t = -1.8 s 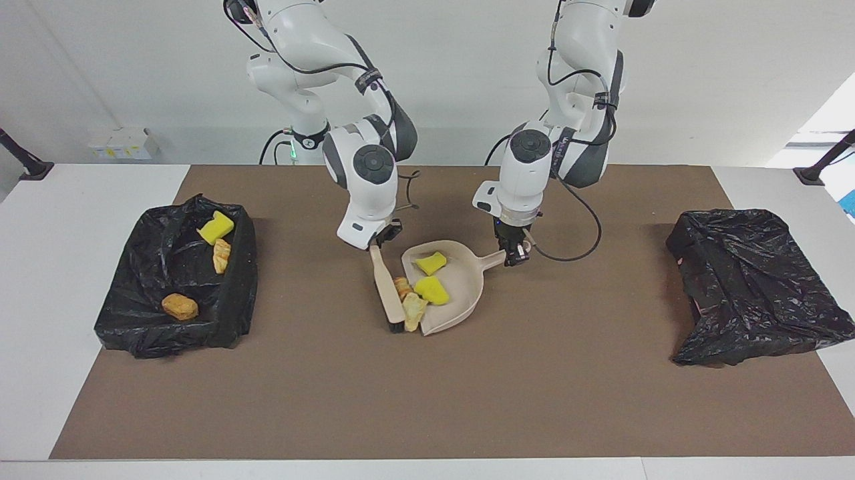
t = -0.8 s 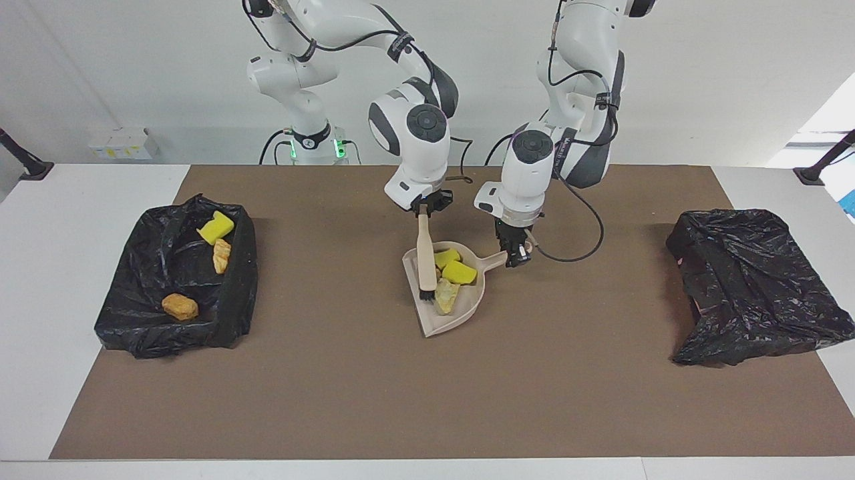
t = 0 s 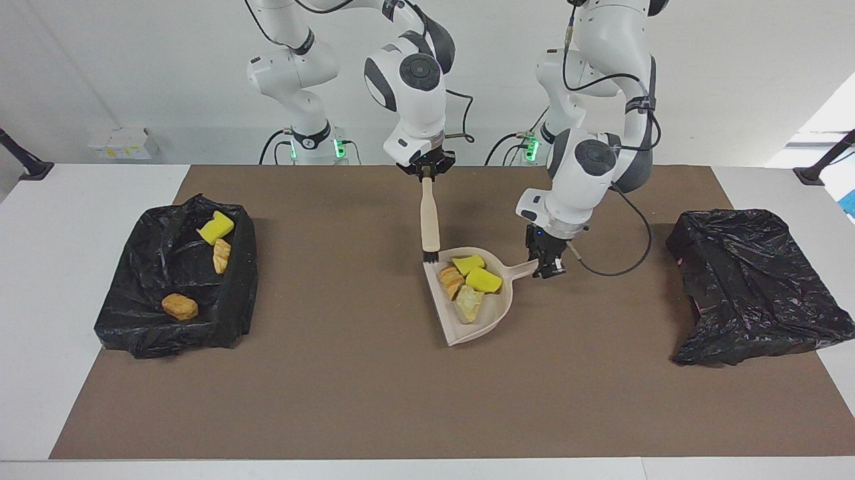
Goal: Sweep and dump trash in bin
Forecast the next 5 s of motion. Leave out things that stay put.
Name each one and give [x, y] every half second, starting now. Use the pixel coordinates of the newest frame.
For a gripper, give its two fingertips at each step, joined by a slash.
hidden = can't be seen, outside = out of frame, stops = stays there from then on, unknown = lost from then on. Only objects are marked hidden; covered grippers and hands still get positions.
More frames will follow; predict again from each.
beige hand brush: [429, 215] [432, 199] [429, 199] [427, 199] stops
beige dustpan: [474, 293] [526, 288] [611, 266] [691, 249] [752, 244] [782, 253] [806, 251] [822, 240] [791, 244] [730, 261] [665, 275]
small yellow sponge piece: [469, 264] [518, 255] [600, 233] [676, 217] [733, 215] [751, 225] [754, 234] [760, 240] hidden [761, 243] [761, 243]
large yellow sponge piece: [484, 280] [536, 275] [620, 252] [699, 236] [759, 233] [778, 243] [784, 254] [786, 263] hidden [776, 256] [776, 256]
golden croissant piece: [450, 281] [498, 275] [580, 251] [657, 236] [715, 234] [732, 245] [731, 253] [732, 255] hidden hidden [732, 255]
pale bread chunk: [469, 304] [519, 300] [604, 278] [685, 261] [744, 257] [755, 270] [755, 280] stops
robot's left gripper: [530, 266]/[536, 277] [586, 262]/[592, 273] [674, 242]/[681, 254] [760, 227]/[769, 238] [837, 205]/[848, 216] outside outside outside outside [789, 191]/[805, 200] [703, 207]/[719, 213]
robot's right gripper: [421, 180]/[431, 180] [427, 167]/[437, 168] [426, 169]/[435, 169] [424, 170]/[432, 170] [421, 170]/[430, 170] [419, 171]/[429, 172] [414, 179]/[436, 180] [395, 195]/[428, 199] [339, 196]/[377, 194] [286, 177]/[331, 179] [242, 175]/[291, 184]

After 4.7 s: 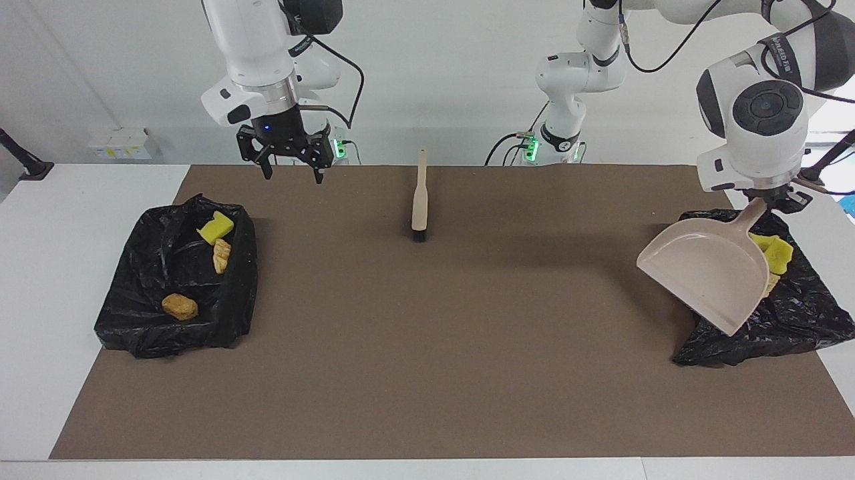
beige dustpan: [707, 269] [646, 277] [567, 275] [495, 280] [440, 297] [419, 305] stops
robot's left gripper: [758, 199]/[774, 206] [676, 209]/[692, 215] [590, 206]/[605, 210] [512, 207]/[526, 210] [443, 244]/[455, 246] [422, 258]/[450, 259] [471, 265]/[510, 261] [555, 269]/[595, 265] [622, 244]/[664, 243] [649, 218]/[693, 217] [650, 190]/[695, 191]
robot's right gripper: [271, 176]/[317, 180] [236, 178]/[284, 188] [234, 177]/[281, 189] [230, 175]/[277, 188] [217, 171]/[261, 185] [209, 159]/[253, 172] stops

